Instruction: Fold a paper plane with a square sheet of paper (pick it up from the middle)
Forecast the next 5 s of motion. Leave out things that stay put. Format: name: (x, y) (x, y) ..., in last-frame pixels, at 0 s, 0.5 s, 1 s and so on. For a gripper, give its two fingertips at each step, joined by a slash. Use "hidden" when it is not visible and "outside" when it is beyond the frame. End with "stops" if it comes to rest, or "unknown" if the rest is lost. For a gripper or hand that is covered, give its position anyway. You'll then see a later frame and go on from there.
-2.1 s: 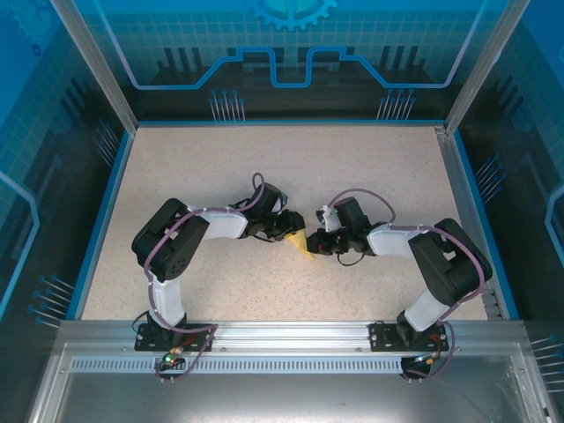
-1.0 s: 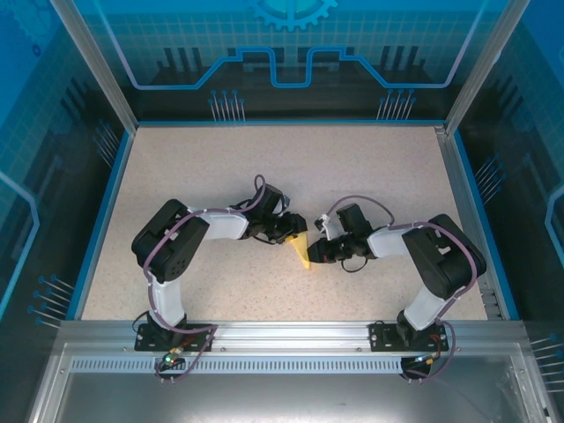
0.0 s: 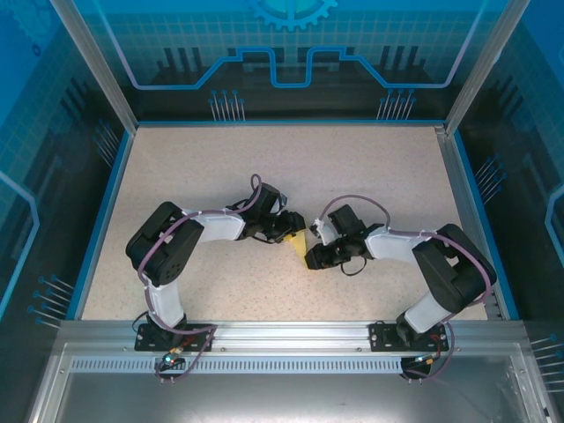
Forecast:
robot's right gripper: (306, 264)/(310, 264) (304, 259)/(308, 258) (306, 261)/(306, 261) (303, 264)/(303, 264) (305, 263)/(305, 263) (306, 262)/(307, 262) (306, 262)/(310, 262) (309, 263)/(310, 263) (306, 248)/(308, 248) (300, 252)/(300, 252) (302, 257)/(302, 257)

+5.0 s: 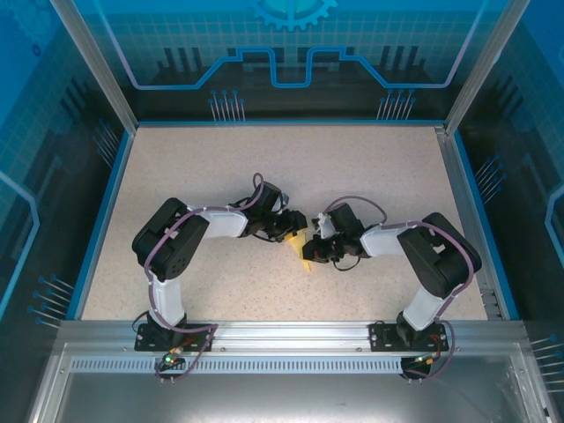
robot's left gripper: (295, 234)/(306, 227) (295, 234)/(306, 227) (295, 234)/(306, 228) (295, 234)/(306, 228) (295, 234)/(306, 228) (295, 234)/(306, 228) (293, 231)/(304, 226) (290, 226)/(300, 220) (279, 212)/(289, 207) (276, 200)/(283, 196) (292, 227)/(294, 226)
robot's right gripper: (302, 257)/(302, 257) (303, 262)/(304, 263) (305, 267)/(306, 268) (309, 270)/(310, 271) (301, 253)/(302, 254) stops

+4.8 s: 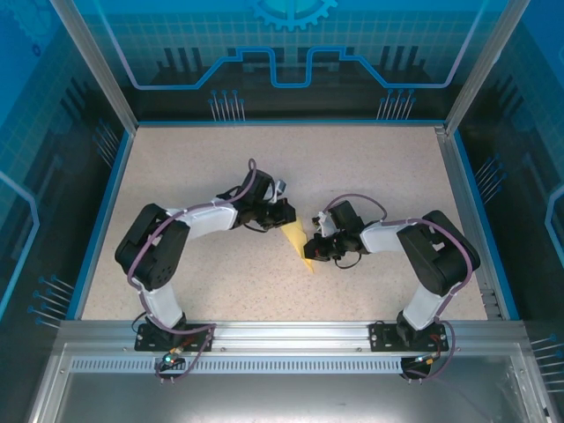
robot's left gripper: (294, 219)/(295, 219) (291, 231)/(292, 231) stops
robot's right gripper: (304, 256)/(304, 256) (304, 256)/(304, 256) (301, 248)/(301, 248) (291, 245)/(292, 245) (294, 248)/(294, 248) (299, 255)/(300, 255) (303, 262)/(304, 262) (308, 268)/(309, 268) (313, 273)/(313, 273) (304, 252)/(306, 253) (304, 258)/(305, 258)

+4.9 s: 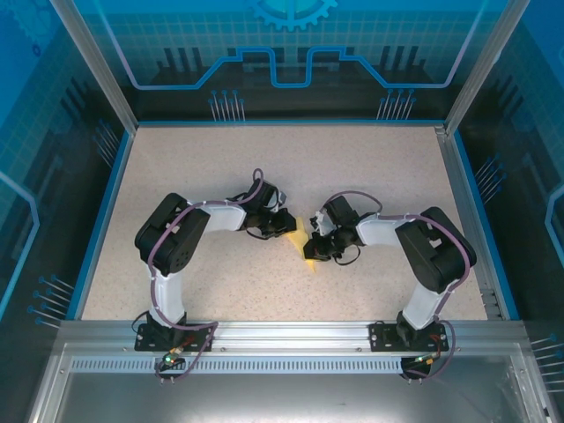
robot's left gripper: (292, 231)/(295, 230) (293, 222)/(298, 220) (295, 239)/(299, 237) (288, 229)/(292, 227) (273, 215)/(277, 213) (272, 220)/(286, 217) (287, 230)/(309, 228) (285, 231)/(313, 230) (288, 236)/(309, 237) (284, 235)/(301, 235) (280, 238)/(285, 238)
robot's right gripper: (304, 258)/(305, 258) (304, 258)/(304, 258) (305, 258)/(305, 258) (305, 259)/(305, 259) (305, 259)/(306, 259) (320, 233)/(327, 235) (332, 241)/(339, 244) (334, 243)/(342, 245) (335, 244)/(344, 247) (330, 244)/(339, 247) (313, 243)/(322, 245)

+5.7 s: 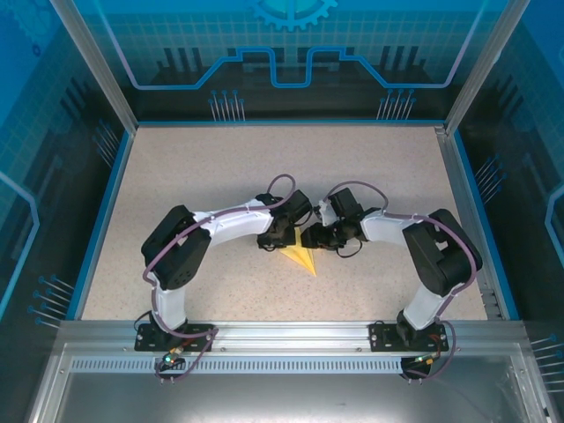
yellow paper plane: (296, 245) (296, 245) (297, 245) (297, 245) (297, 242) (298, 229) (298, 225) (298, 220) stops
robot's left gripper: (277, 243)/(277, 243) (276, 242)/(278, 242) (277, 241)/(280, 241) (275, 243)/(278, 243) (273, 241)/(278, 241) (246, 231)/(253, 228) (241, 231)/(248, 228) (241, 231)/(249, 228) (243, 230)/(253, 226) (239, 228)/(257, 221) (227, 221)/(257, 212)
robot's right gripper: (302, 244)/(311, 246) (299, 247)/(307, 247) (297, 255)/(304, 254) (298, 253)/(305, 252) (298, 254)/(301, 253) (306, 233)/(306, 233) (303, 231)/(303, 230) (301, 232)/(305, 232) (298, 232)/(305, 231) (294, 212)/(309, 211) (344, 192)/(379, 192)

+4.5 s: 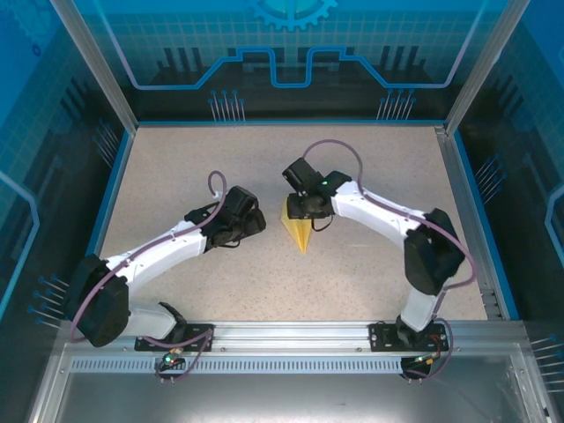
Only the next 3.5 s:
robot's left gripper: (239, 228)/(257, 221) (227, 221)/(257, 212) (194, 206)/(226, 198) (159, 213)/(189, 201) (172, 201)/(202, 195) (179, 200)/(209, 197) stops
robot's right gripper: (295, 211)/(309, 211) (345, 192)/(381, 192) (380, 214)/(412, 214) (363, 200)/(391, 195) stops

